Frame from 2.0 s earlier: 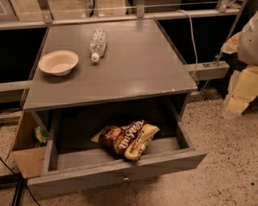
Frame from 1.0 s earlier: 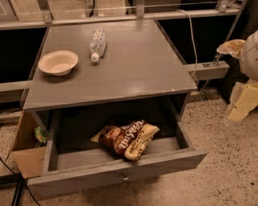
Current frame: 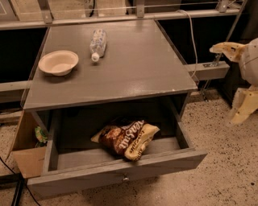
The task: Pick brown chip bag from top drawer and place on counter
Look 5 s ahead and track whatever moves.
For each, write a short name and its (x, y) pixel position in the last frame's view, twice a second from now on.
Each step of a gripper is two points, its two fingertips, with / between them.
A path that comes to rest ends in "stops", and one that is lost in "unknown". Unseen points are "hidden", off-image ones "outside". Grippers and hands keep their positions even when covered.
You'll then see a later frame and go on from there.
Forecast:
robot gripper: (210, 50)/(228, 125) (202, 55)/(225, 129) (197, 58)/(224, 131) (187, 66)/(219, 135) (172, 81)/(208, 142) (160, 90)/(193, 144) (152, 93)/(183, 143) (146, 103)/(178, 149) (143, 106)/(176, 151) (135, 111)/(166, 153) (129, 112)/(160, 152)

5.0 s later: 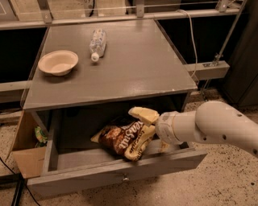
brown chip bag: (125, 137) (123, 137) (120, 135) (116, 136) (115, 137) (115, 137) (115, 137) (120, 136) (124, 136) (126, 133) (124, 125)
robot gripper: (129, 112)/(160, 152) (127, 115)/(151, 145) (131, 122)/(142, 138) (128, 135)/(137, 145) (128, 141)/(135, 149) (129, 143)/(134, 151) (130, 142)/(135, 150) (131, 136)/(137, 145) (133, 130)/(139, 140) (133, 125)/(139, 132) (131, 115)/(138, 122)

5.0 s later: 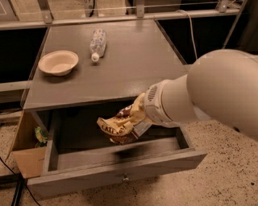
brown chip bag: (124, 125) (128, 118) (134, 108) (141, 88) (146, 67) (139, 53) (136, 52) (125, 56) (114, 56) (111, 58) (113, 61)
robot gripper: (131, 115)/(138, 122) (136, 108)/(143, 113) (142, 95)/(149, 100) (149, 72)/(157, 77) (152, 46)/(161, 51) (146, 32)/(155, 38) (142, 33)/(150, 38) (135, 42)/(142, 47) (129, 49)/(136, 54) (127, 55)/(134, 61) (130, 59)/(136, 64)

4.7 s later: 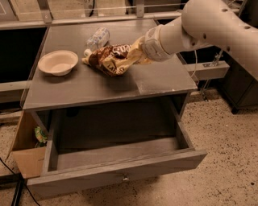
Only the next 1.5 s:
robot gripper: (127, 57)/(134, 62) (131, 60)/(137, 65) (129, 57)/(142, 69) (124, 53)/(147, 73)

